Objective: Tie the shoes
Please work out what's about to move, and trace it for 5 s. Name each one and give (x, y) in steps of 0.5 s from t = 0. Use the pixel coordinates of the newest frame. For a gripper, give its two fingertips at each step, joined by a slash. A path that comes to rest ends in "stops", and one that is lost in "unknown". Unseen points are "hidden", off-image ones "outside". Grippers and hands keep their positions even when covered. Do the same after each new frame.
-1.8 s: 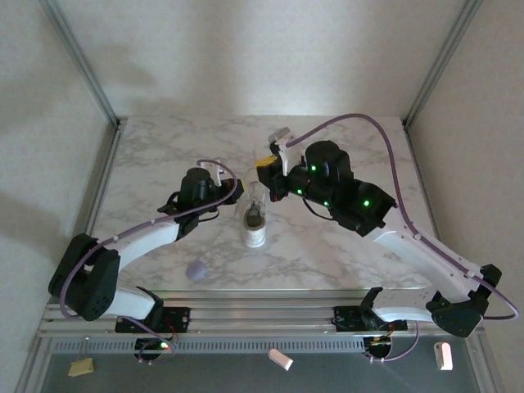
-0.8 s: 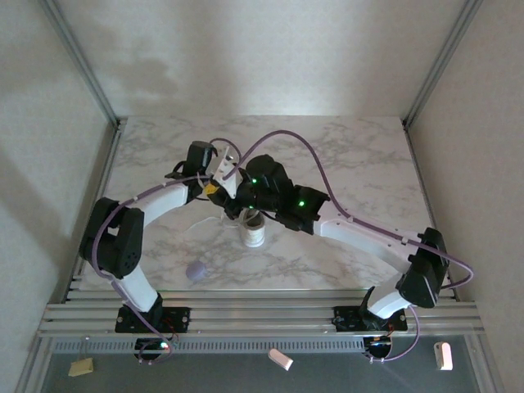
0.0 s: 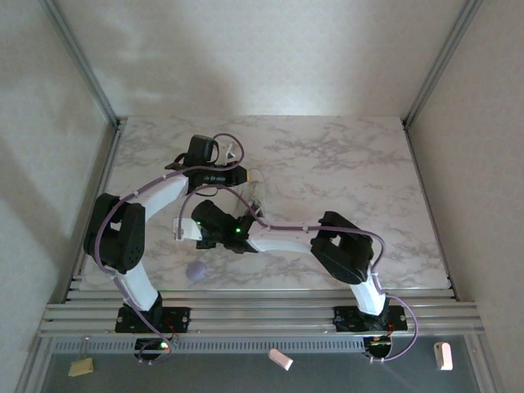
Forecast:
robot's left gripper: (249, 178)/(249, 178) (247, 178)/(247, 178) (247, 178)/(247, 178) (247, 178)/(247, 178) (249, 178)/(249, 178) (245, 177)/(245, 177) (241, 180)/(241, 180) (235, 194)/(235, 194) (236, 204)/(236, 204) (235, 207)/(235, 207) (235, 210)/(235, 210)
robot's right gripper: (191, 228)/(191, 228) (173, 205)/(173, 205) (187, 188)/(188, 188) (190, 203)/(191, 193) (192, 225)/(193, 214) (221, 231)/(228, 218) (267, 193)/(282, 188) (270, 181)/(298, 182) (247, 159)/(271, 164) (201, 176)/(216, 175) (196, 203)/(209, 201)

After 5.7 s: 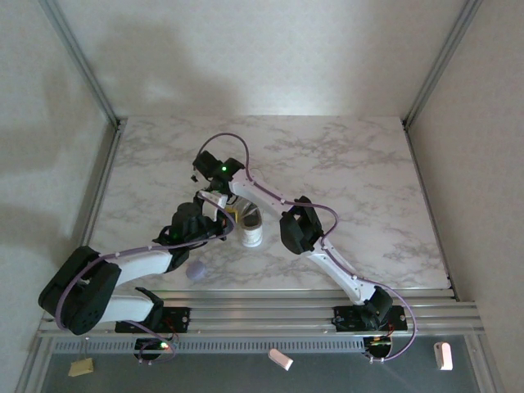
white shoelace: (241, 201) (241, 201) (241, 201) (241, 201) (241, 201) (241, 201) (241, 201) (242, 198) (244, 195) (248, 191) (253, 189)
robot's left gripper: (236, 212)/(236, 212) (237, 215)/(237, 215) (238, 214)/(238, 214) (236, 218)/(236, 218) (236, 218)/(236, 218) (237, 218)/(237, 218) (237, 220)/(237, 220) (235, 212)/(235, 212) (231, 201)/(231, 201) (230, 197)/(230, 197) (239, 191)/(239, 191)
robot's right gripper: (201, 210)/(213, 204) (212, 205)/(214, 203) (199, 205)/(205, 201) (201, 203)/(211, 198) (203, 209)/(215, 202) (207, 209)/(215, 203) (212, 205)/(212, 204) (210, 182)/(210, 182) (226, 181)/(226, 181) (241, 165)/(241, 165) (260, 156)/(260, 156)

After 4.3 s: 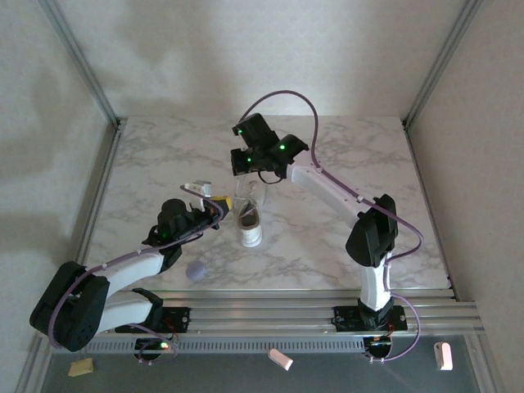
white shoelace: (246, 192) (251, 190) (255, 188) (258, 189) (261, 192) (261, 196) (260, 202) stops
robot's left gripper: (229, 199)/(229, 199) (235, 194)/(235, 194) (240, 190)/(240, 190) (248, 185)/(248, 185) (249, 186)/(249, 186) (251, 187)/(251, 187) (252, 187)/(252, 187) (250, 187)/(250, 187) (243, 188)/(243, 188) stops
robot's right gripper: (236, 163)/(237, 163) (251, 159)/(251, 159) (278, 156)/(279, 156) (286, 160)/(287, 160) (303, 173)/(304, 173) (299, 204)/(300, 204) (280, 233)/(282, 233) (284, 215)/(294, 216) (263, 209)/(270, 211) (254, 208)/(260, 211) (252, 204)/(258, 207)

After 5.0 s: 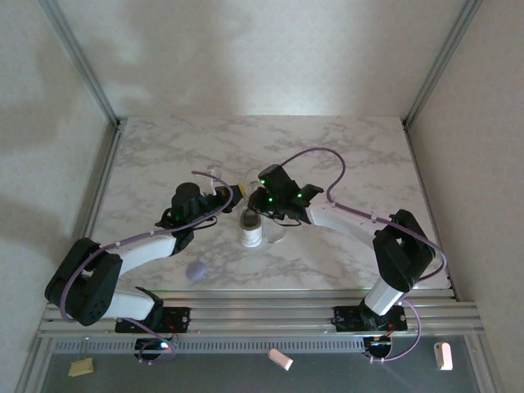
robot's right gripper: (252, 204)/(258, 207) (255, 207)/(256, 207) (254, 200)/(254, 200) (264, 199)/(264, 199) (265, 199)/(266, 199) (267, 196)/(276, 198) (258, 202)/(266, 205) (257, 205)/(264, 208) (258, 206)/(258, 206) (259, 202)/(259, 202) (264, 198)/(265, 198)

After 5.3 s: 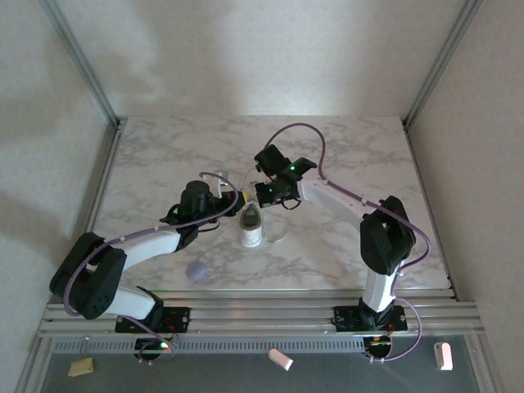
robot's right gripper: (266, 199)/(266, 199) (266, 193)/(266, 193) (265, 200)/(266, 199) (268, 199)/(269, 199) (264, 200)/(271, 200) (273, 218)/(277, 218) (268, 220)/(269, 220) (252, 231)/(254, 231) (275, 208)/(279, 208) (258, 210)/(264, 211) (252, 214)/(258, 217)

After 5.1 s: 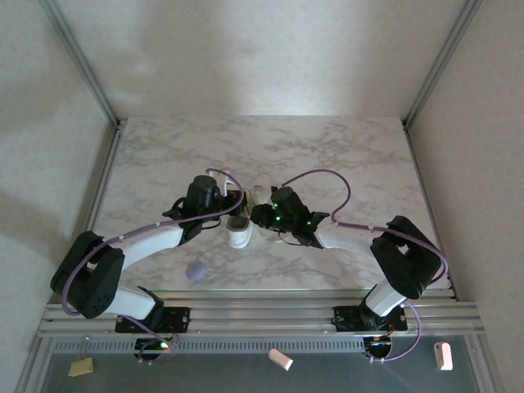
robot's right gripper: (252, 214)/(258, 217) (251, 213)/(257, 215) (251, 213)/(252, 213) (256, 215)/(257, 215) (249, 212)/(250, 212) (243, 209)/(243, 210) (255, 214)/(255, 214) (263, 207)/(264, 207) (266, 205)/(267, 205) (263, 203)/(264, 203) (260, 206)/(261, 206)

